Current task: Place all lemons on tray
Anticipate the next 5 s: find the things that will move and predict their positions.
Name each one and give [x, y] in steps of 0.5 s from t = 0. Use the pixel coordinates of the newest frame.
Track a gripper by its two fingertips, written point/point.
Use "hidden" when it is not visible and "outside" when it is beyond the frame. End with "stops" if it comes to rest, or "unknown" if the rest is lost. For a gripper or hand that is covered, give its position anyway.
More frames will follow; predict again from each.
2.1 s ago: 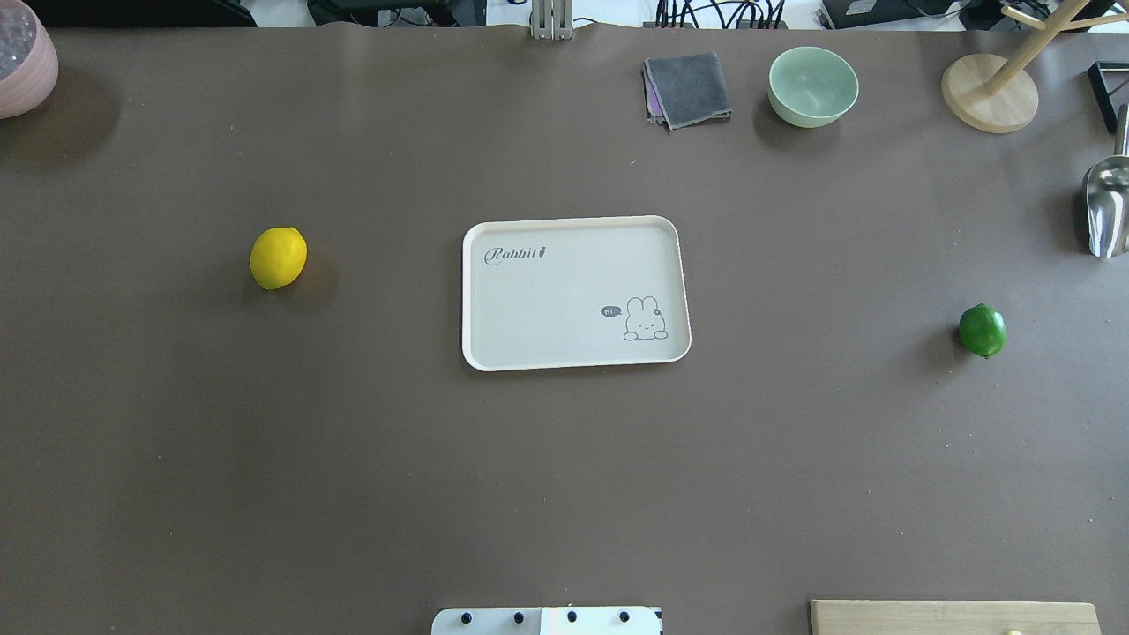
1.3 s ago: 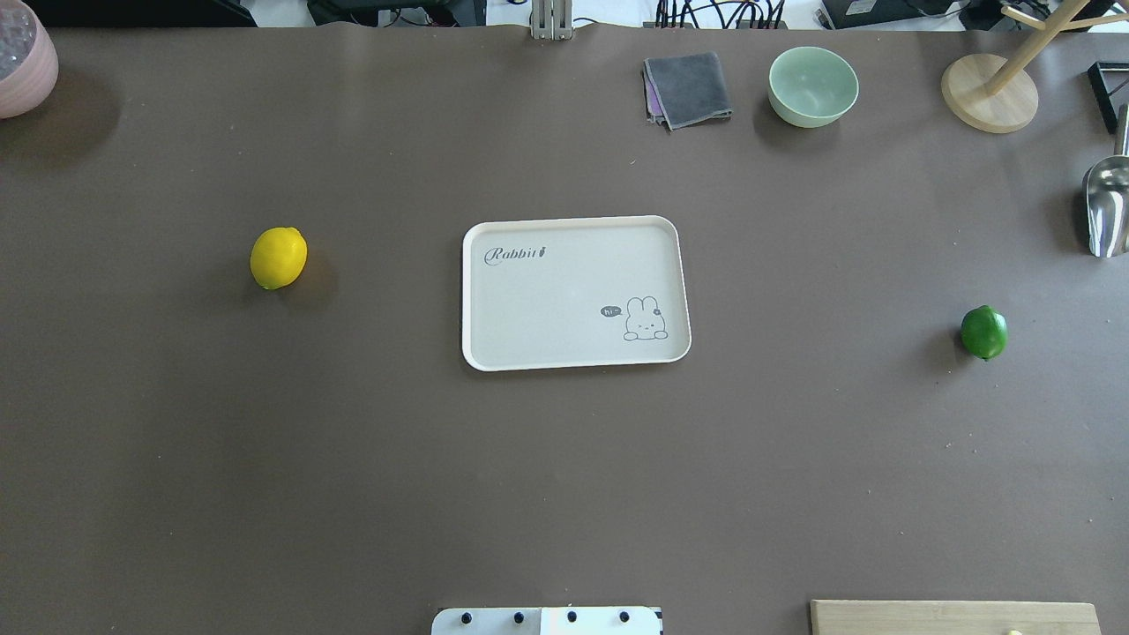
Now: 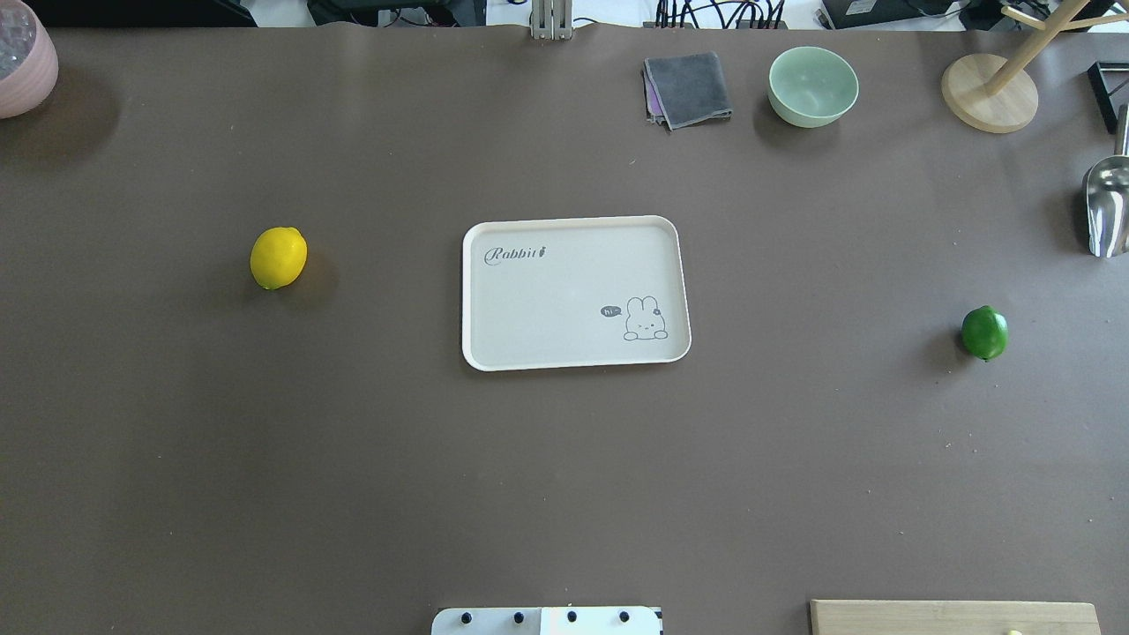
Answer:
yellow lemon: [279, 258] [279, 258] [279, 258] [279, 258] [278, 258] [275, 258] [292, 254] [389, 250] [450, 257] [481, 267] [486, 273]
green lime: [984, 332] [984, 332] [984, 332] [984, 332] [984, 332] [984, 332] [984, 332] [984, 332] [981, 332] [935, 325] [813, 302]
robot's left gripper: outside outside/[28, 190] [133, 206]/[197, 224] [219, 235]/[279, 255] [233, 246]/[290, 266] [249, 249]/[299, 265] [286, 242]/[328, 251] [367, 245]/[411, 246] [430, 252]/[475, 251] [466, 271]/[511, 270] [470, 283]/[514, 283]
robot's right gripper: outside outside [1107, 257]/outside [1013, 257]/[1072, 262] [971, 268]/[1029, 274] [950, 271]/[1008, 277] [955, 284]/[1013, 290] [967, 307]/[1024, 314] [967, 329]/[1015, 334] [945, 321]/[979, 324] [805, 242]/[842, 248]

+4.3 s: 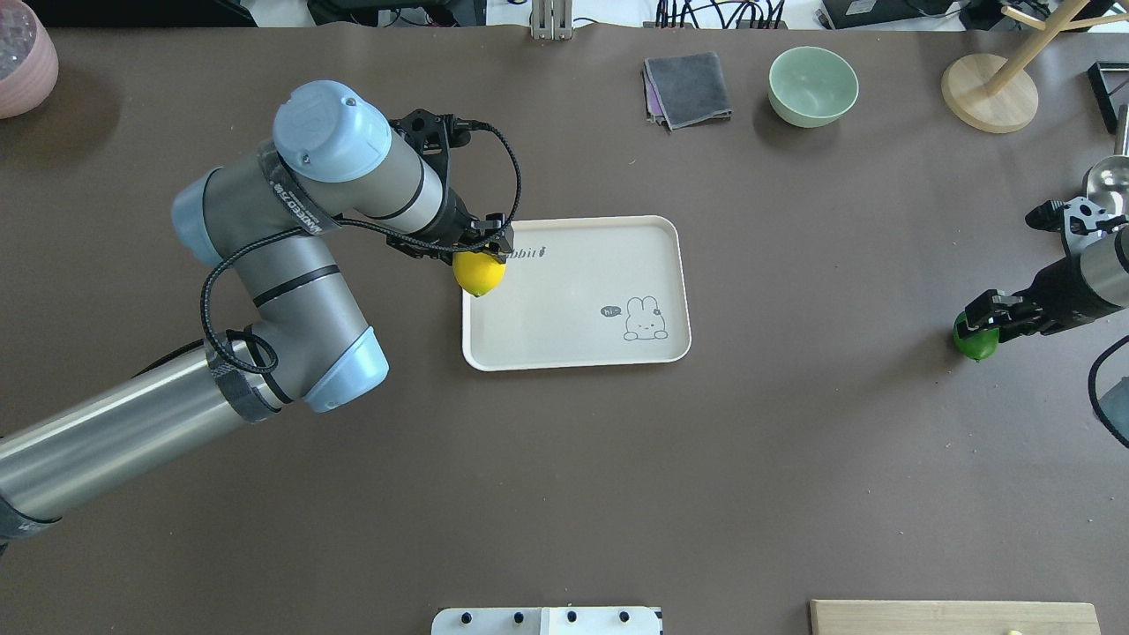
yellow lemon: [480, 265] [485, 271] [490, 277] stops
green lime: [976, 333] [854, 310] [732, 286] [656, 275] [631, 277] [625, 274] [619, 269] [622, 273] stops
robot's left gripper: [456, 262]/[501, 261] [471, 282]/[515, 282] [470, 279]/[516, 279] [454, 257]/[516, 257] [427, 248]/[490, 248] [326, 235]/[390, 242] [159, 213]/[220, 233] outside/[26, 238] outside outside outside
robot's right gripper: [963, 331]/[997, 335] [860, 260]/[896, 264] [696, 255]/[733, 262] [628, 270]/[665, 276] [618, 261]/[667, 271] [733, 227]/[797, 242] [962, 222]/[1030, 220] outside outside outside outside

